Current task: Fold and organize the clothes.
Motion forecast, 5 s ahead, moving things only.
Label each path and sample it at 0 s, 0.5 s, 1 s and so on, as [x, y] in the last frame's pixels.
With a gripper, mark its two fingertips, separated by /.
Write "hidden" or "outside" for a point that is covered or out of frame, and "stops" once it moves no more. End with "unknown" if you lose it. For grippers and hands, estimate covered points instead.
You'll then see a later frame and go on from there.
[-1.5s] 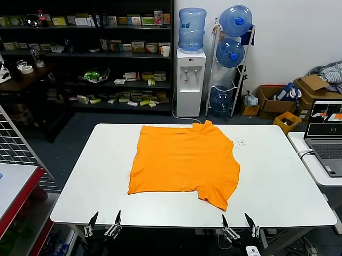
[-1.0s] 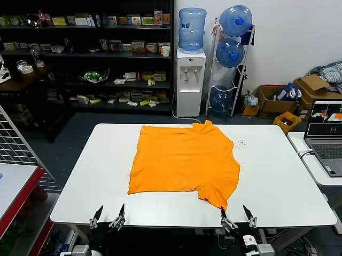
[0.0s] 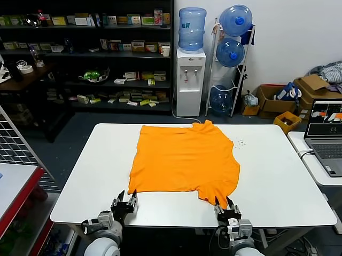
orange T-shirt: [186, 162] [188, 169] [189, 176] [190, 177] [189, 169] [189, 165] [189, 165] [189, 165] [189, 165] [189, 165] [189, 168]
robot's left gripper: [123, 190]/[136, 189] [130, 190]/[131, 190] [126, 196]/[127, 196] [128, 203]/[130, 203] [128, 182]/[130, 181] [129, 170]/[131, 170] [121, 170]/[132, 168] [120, 185]/[139, 183] [125, 188]/[141, 186] [133, 188]/[138, 187] [130, 186]/[132, 186]
robot's right gripper: [227, 198]/[217, 198] [227, 199]/[225, 199] [237, 212]/[235, 212] [243, 210]/[241, 210] [240, 181]/[238, 181] [231, 165]/[229, 165] [237, 163]/[223, 163] [248, 180]/[229, 180] [247, 186]/[233, 186] [243, 188]/[240, 188] [249, 192]/[247, 192]

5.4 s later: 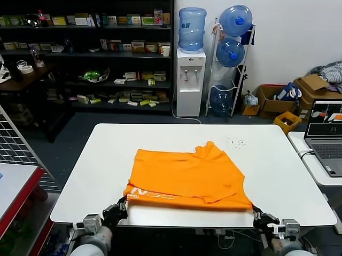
orange T-shirt: [189, 178] [190, 186] [190, 186] [190, 186] [190, 186] [190, 186] [189, 185] [188, 185] [188, 187] [188, 192] [188, 195]
robot's left gripper: [125, 194]/[126, 194] [117, 201]/[127, 200] [120, 163]/[137, 162] [128, 152]/[144, 151] [130, 153]/[146, 152] [135, 155]/[143, 155] [139, 154]/[140, 154] [135, 151]/[136, 151] [134, 156]/[135, 156] [135, 167]/[136, 167] [127, 180]/[139, 180]
robot's right gripper: [255, 210]/[253, 209] [267, 201]/[253, 201] [247, 151]/[229, 150] [229, 147]/[213, 146] [224, 151]/[209, 150] [217, 152]/[211, 151] [216, 148]/[214, 148] [221, 150]/[219, 150] [227, 160]/[226, 160] [234, 173]/[231, 173] [245, 182]/[231, 182]

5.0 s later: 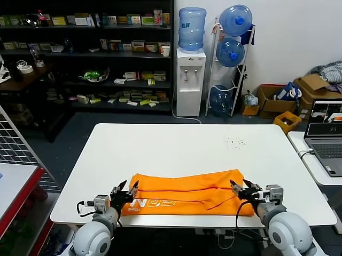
orange T-shirt: [188, 195] [188, 195] [188, 195] [189, 195] [179, 193] [146, 190] [123, 188] [137, 188] [145, 189] stops
robot's left gripper: [127, 180]/[139, 180] [121, 184]/[140, 184] [124, 188]/[138, 187] [133, 188]/[135, 188] [128, 179]/[130, 179] [91, 174]/[92, 174] [72, 168]/[74, 168] [120, 171]/[121, 171] [151, 172]/[152, 171] [162, 175]/[165, 175] [146, 177]/[159, 174]
robot's right gripper: [245, 182]/[231, 182] [249, 188]/[229, 188] [250, 189]/[229, 189] [249, 189]/[229, 189] [247, 186]/[227, 186] [243, 184]/[223, 183] [242, 186]/[222, 185] [245, 192]/[224, 190] stops

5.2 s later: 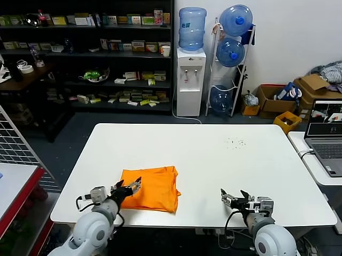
orange T-shirt: [148, 189] [148, 189] [148, 189] [147, 189] [139, 186] [107, 179] [86, 175] [111, 177] [152, 178] [178, 178] [183, 179]
robot's left gripper: [127, 179]/[144, 176] [113, 181]/[131, 180] [116, 182]/[128, 181] [124, 181]/[126, 181] [121, 173]/[122, 173] [93, 160]/[95, 160] [60, 154]/[62, 154] [112, 164]/[113, 163] [179, 166]/[180, 166] [204, 166]/[205, 166] [206, 168]/[212, 167]
robot's right gripper: [242, 192]/[222, 190] [242, 192]/[222, 190] [242, 193]/[222, 191] [242, 193]/[222, 191] [243, 192]/[223, 190] [243, 189]/[222, 188] [242, 189]/[222, 187] [248, 194]/[227, 191] [257, 200]/[235, 196] [261, 201]/[239, 197] [263, 198]/[241, 195]

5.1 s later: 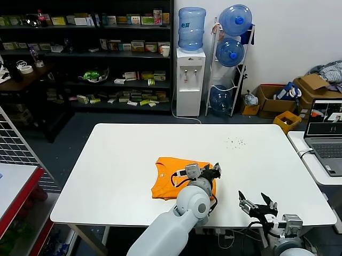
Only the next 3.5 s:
robot's left gripper: [208, 167]/[216, 165] [186, 143]/[204, 137] [112, 170]/[132, 170] [102, 187]/[125, 189] [101, 194]/[124, 196] [100, 197]/[123, 199] stops
robot's right gripper: [263, 196]/[241, 193] [252, 181]/[230, 182] [256, 181]/[234, 184] [264, 188]/[241, 191] [264, 192]/[240, 194] stops

